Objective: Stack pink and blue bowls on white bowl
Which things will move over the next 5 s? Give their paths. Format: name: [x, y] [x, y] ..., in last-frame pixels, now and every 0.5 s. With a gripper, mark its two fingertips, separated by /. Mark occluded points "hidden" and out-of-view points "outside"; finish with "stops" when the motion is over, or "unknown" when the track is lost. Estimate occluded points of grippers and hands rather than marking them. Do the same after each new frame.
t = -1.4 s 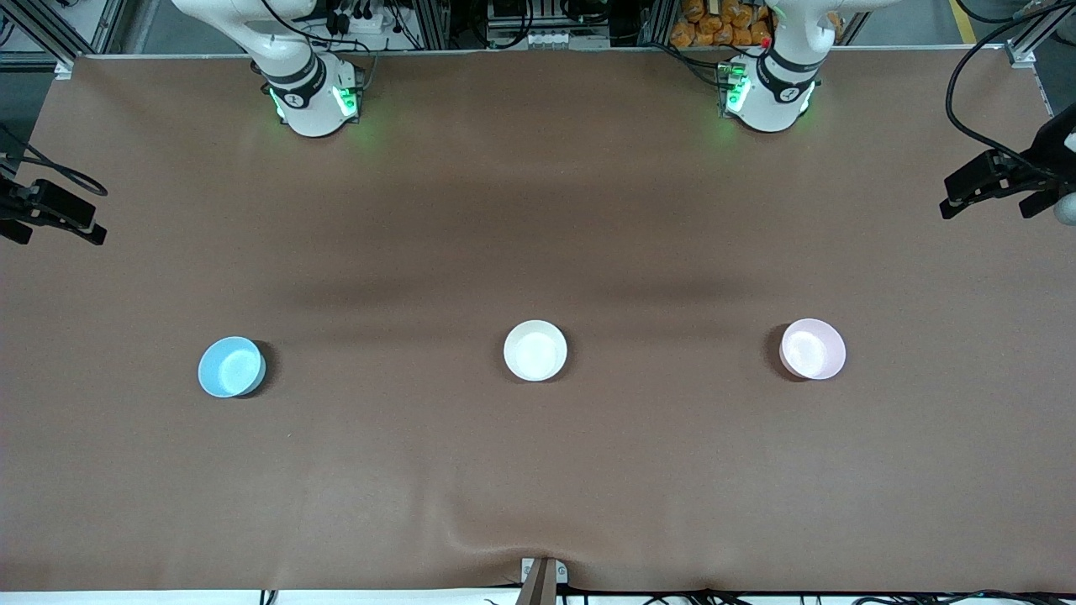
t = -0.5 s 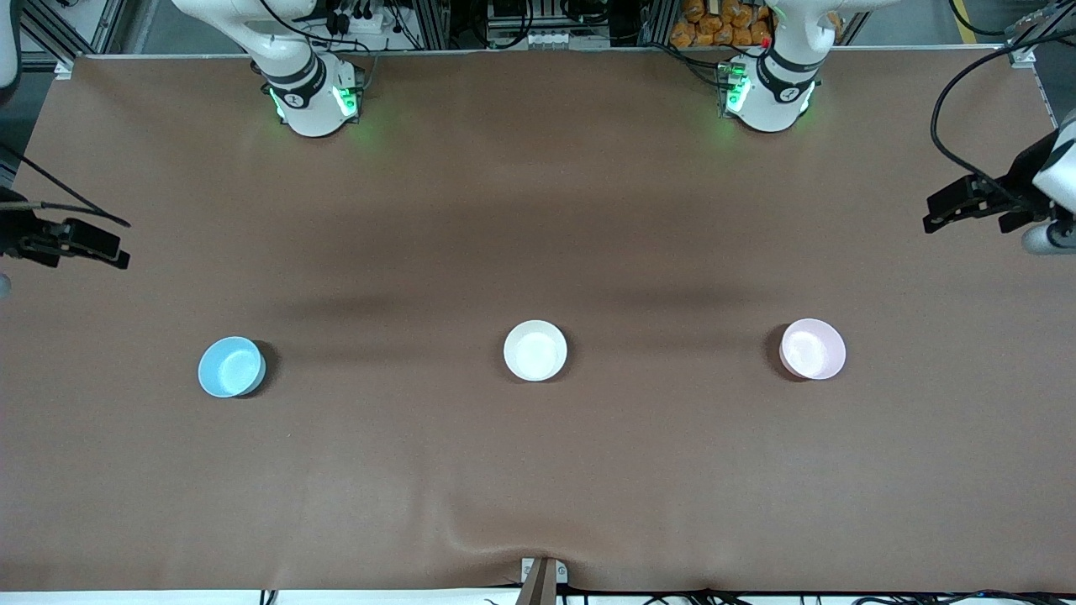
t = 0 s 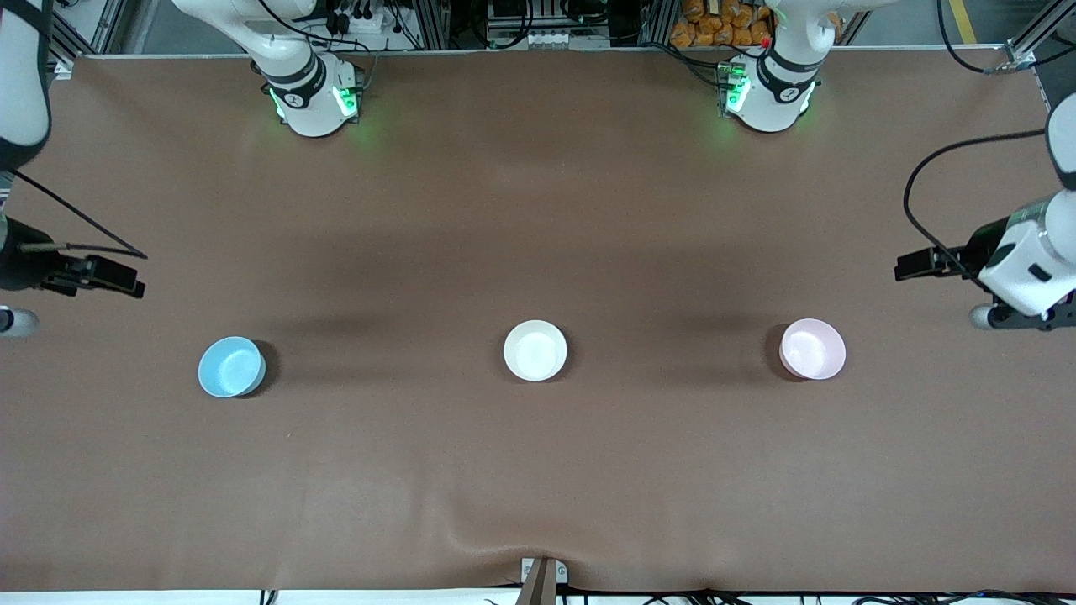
pink bowl: [812, 348] [812, 348] [812, 348] [812, 348] [808, 346] [790, 345] [735, 346] [680, 346] [629, 346] [578, 346] [535, 346]
robot's left gripper: [900, 275]/[961, 272] [882, 325]/[937, 328] [841, 342]/[890, 347] [831, 347]/[868, 353] [829, 348]/[846, 351] [831, 352]/[832, 353] [802, 358]/[803, 358] [699, 342]/[701, 342] [613, 320]/[614, 320] [571, 335]/[572, 335] [563, 342]/[564, 342]
robot's right gripper: [79, 290]/[140, 292] [124, 356]/[179, 352] [164, 348]/[212, 343] [185, 326]/[231, 320] [196, 314]/[242, 309] [179, 322]/[227, 316] [154, 310]/[210, 307] [149, 322]/[201, 323] [141, 338]/[193, 337] [141, 339]/[193, 337] [160, 338]/[210, 336]

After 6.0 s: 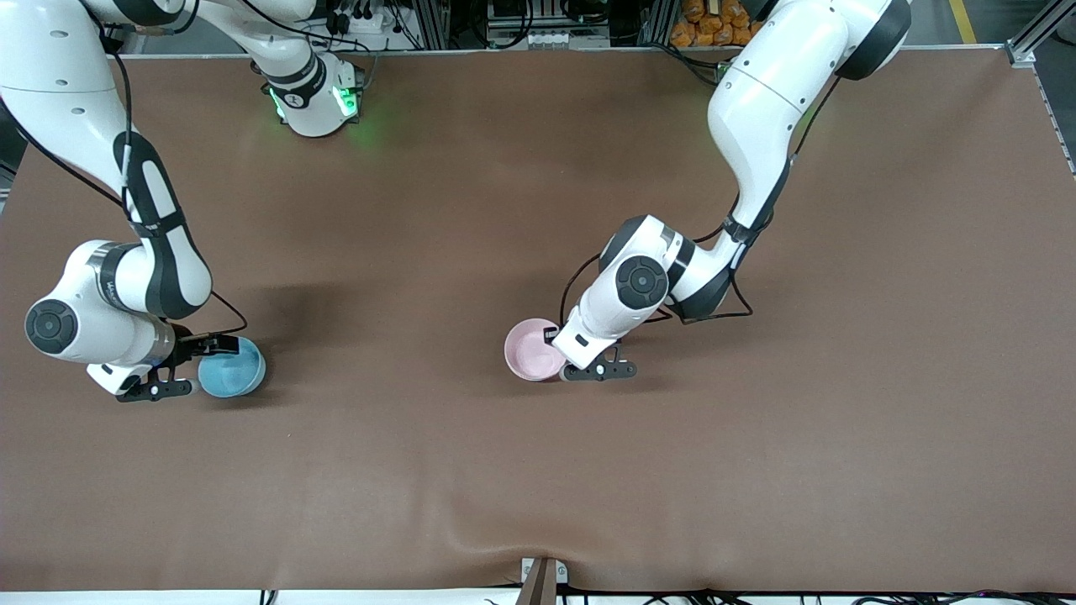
blue bowl: [232, 366] [232, 366] [232, 366] [227, 371] [262, 368] [387, 343] [506, 324] [519, 328] [532, 331] [542, 336] [538, 345]
robot's left gripper: [563, 346]/[565, 345] [547, 352]/[579, 350] [616, 366]/[667, 363] [712, 344]/[770, 334] [826, 280]/[895, 277] [917, 187]/[994, 185] [910, 196]/[985, 195] [903, 200]/[977, 200] [893, 203]/[964, 205] stops
robot's right gripper: [190, 354]/[234, 349] [183, 359]/[227, 354] [203, 359]/[217, 357] [199, 375]/[201, 375] [233, 373]/[235, 373] [358, 344]/[360, 344] [479, 319]/[481, 319] [502, 311]/[503, 311] [510, 324]/[511, 325] stops

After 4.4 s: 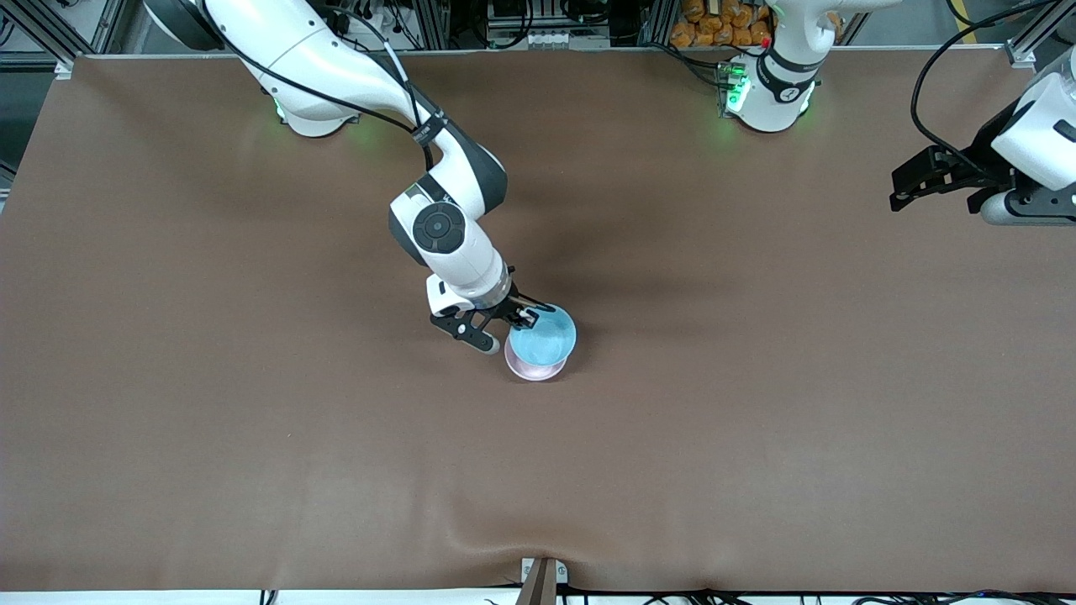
robot's right gripper: [518, 324]/[519, 325] [510, 330]/[512, 330] [497, 325]/[523, 339] [424, 345]/[464, 367] [285, 343]/[336, 353] [166, 282]/[229, 282] [65, 243]/[133, 235] [54, 222]/[119, 221] [53, 223]/[119, 219] [58, 222]/[125, 212] [80, 233]/[146, 221]

